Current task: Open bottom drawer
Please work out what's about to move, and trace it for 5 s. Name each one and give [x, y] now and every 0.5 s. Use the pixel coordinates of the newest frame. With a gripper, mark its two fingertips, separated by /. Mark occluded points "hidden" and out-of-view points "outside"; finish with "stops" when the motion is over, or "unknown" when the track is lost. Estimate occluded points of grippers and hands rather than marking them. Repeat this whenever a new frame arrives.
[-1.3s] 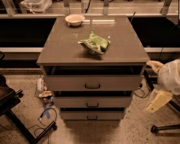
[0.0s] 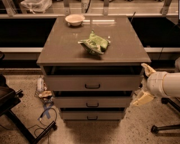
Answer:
robot gripper with yellow fingers: [141, 64]/[132, 104] [141, 75]/[132, 113] [138, 87]/[131, 122] [135, 96]/[129, 128] [131, 101]/[126, 132] [129, 102]/[124, 132] [125, 106]/[121, 134] [121, 109]/[118, 135] [118, 110]/[115, 134] [114, 110]/[111, 134] [111, 110]/[108, 134]

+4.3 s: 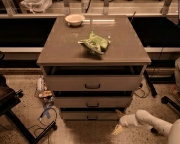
grey drawer with black handle: [92, 114] [92, 114] [92, 114] [92, 114] [92, 114] [92, 114] [92, 115] [92, 117] [92, 119] stops
robot gripper with yellow fingers: [116, 110]/[112, 134] [112, 110]/[109, 134] [108, 109]/[106, 134] [108, 109]/[106, 133] [109, 109]/[106, 131] [107, 109]/[105, 124] [106, 112]/[106, 118] [106, 117]/[106, 121] [106, 120]/[106, 123] [107, 123]/[107, 125] [107, 123]/[107, 125]

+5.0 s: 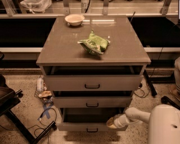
grey drawer with black handle: [92, 120] [92, 120] [92, 120] [92, 119] [92, 119] [92, 120] [92, 123] [92, 125] stops
robot gripper with yellow fingers: [107, 123]/[107, 125] [106, 123]/[106, 125] [108, 118]/[107, 132] [109, 113]/[108, 138] [108, 114]/[107, 139] [106, 121]/[106, 136] [109, 128]/[109, 132] [111, 133]/[110, 136] [111, 135]/[111, 139] [112, 137]/[111, 141] [109, 130]/[109, 133]

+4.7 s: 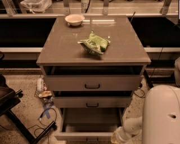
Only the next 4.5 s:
grey drawer with black handle: [92, 125] [92, 125] [92, 125] [92, 125] [92, 125] [92, 127] [92, 129] stops
robot gripper with yellow fingers: [112, 138]/[111, 141] [108, 126]/[108, 128] [106, 120]/[106, 122] [105, 120]/[105, 122] [104, 125]/[104, 127] [103, 132]/[103, 134] [104, 137]/[104, 140] [106, 140]/[107, 143] stops

